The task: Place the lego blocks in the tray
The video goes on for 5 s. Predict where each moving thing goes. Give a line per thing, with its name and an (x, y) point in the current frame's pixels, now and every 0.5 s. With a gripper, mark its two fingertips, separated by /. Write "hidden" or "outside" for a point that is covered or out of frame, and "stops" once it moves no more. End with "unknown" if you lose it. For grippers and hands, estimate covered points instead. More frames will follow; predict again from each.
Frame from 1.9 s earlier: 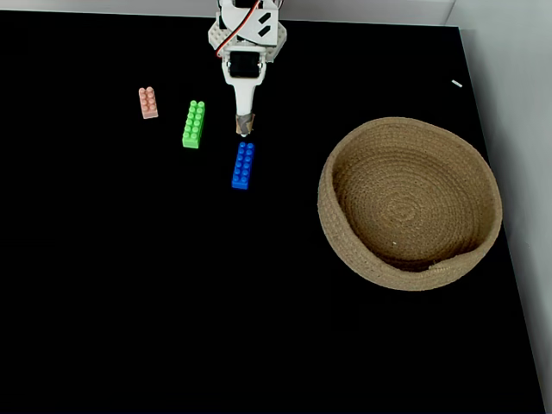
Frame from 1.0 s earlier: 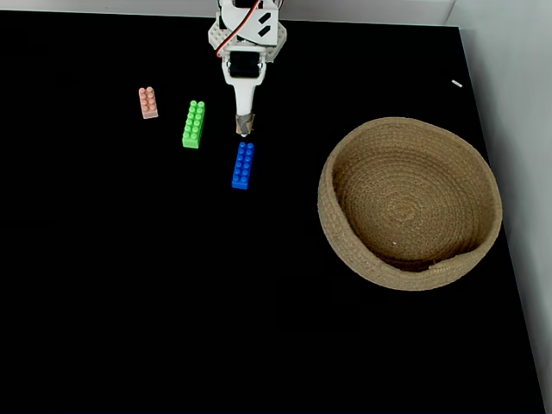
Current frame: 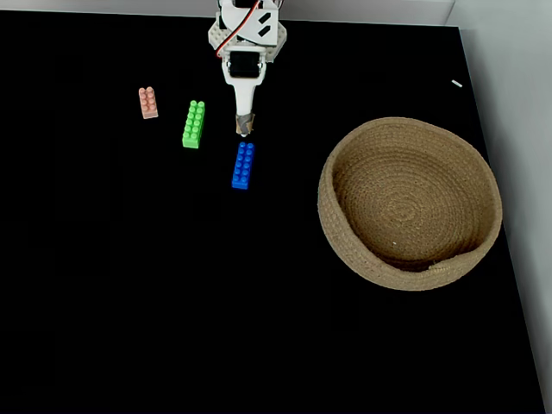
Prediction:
blue lego block: (243, 166) (243, 166) (243, 166) (243, 166) (243, 166) (239, 165) (227, 158) (267, 141) (364, 142) (406, 170) (415, 186)
white robot gripper: (244, 135)/(244, 133) (239, 135)/(238, 132) (235, 135)/(233, 133) (225, 136)/(231, 141) (211, 144)/(240, 158) (206, 154)/(249, 170) (209, 153)/(237, 168) (258, 140)/(278, 150) (352, 135)/(379, 140) (357, 141)/(392, 146) (279, 130)/(321, 140)

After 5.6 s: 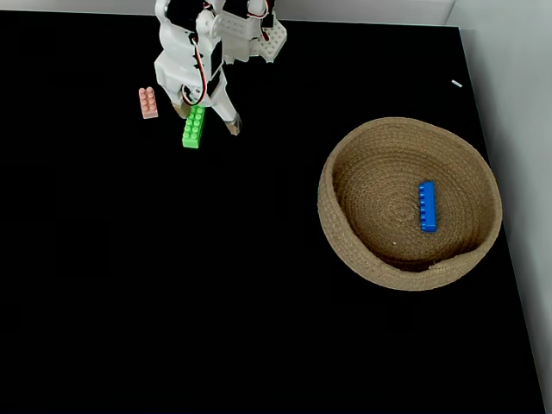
green lego block: (194, 124) (213, 127) (232, 129) (349, 137) (403, 233) (414, 252) stops
pink lego block: (148, 103) (148, 103) (148, 103) (148, 103) (148, 103) (148, 103) (148, 103) (146, 103) (146, 105) (185, 118) (311, 123)
white robot gripper: (185, 117)/(235, 134) (202, 123)/(238, 140) (219, 129)/(241, 146) (336, 141)/(361, 147) (331, 154)/(373, 162) (266, 141)/(314, 147) (186, 121)/(237, 125) (122, 106)/(169, 110) (131, 115)/(153, 123) (168, 126)/(187, 137) (296, 134)/(318, 135)

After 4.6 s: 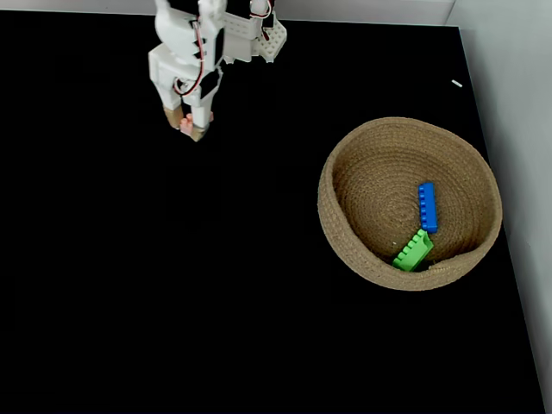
pink lego block: (196, 122) (353, 124) (435, 167) stops
white robot gripper: (178, 129)/(196, 141) (338, 137)/(362, 133) (327, 152)/(378, 136) (259, 117)/(263, 117) (250, 119)/(254, 121) (250, 122)/(254, 124) (249, 125)/(253, 125) (250, 121)/(253, 122) (250, 118)/(252, 119) stops

